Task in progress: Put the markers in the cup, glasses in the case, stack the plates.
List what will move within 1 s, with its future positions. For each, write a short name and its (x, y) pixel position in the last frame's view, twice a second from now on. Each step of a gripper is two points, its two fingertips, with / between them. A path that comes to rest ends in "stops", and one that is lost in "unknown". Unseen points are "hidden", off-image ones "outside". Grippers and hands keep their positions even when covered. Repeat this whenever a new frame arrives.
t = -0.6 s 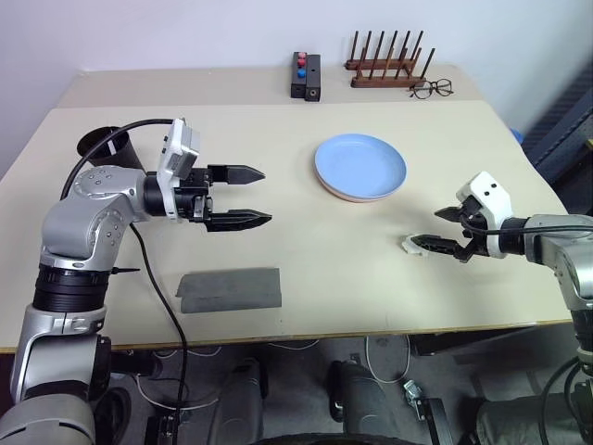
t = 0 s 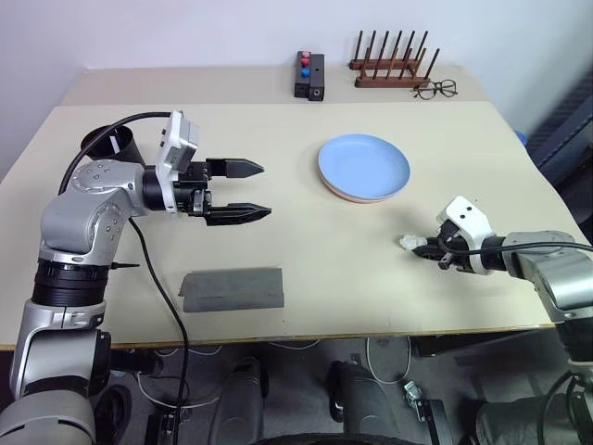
crumpled white tissue: (413, 243) (379, 185) (354, 177)
right gripper: (411, 249)/(415, 241) (378, 192)/(387, 181) (356, 184)/(378, 164)

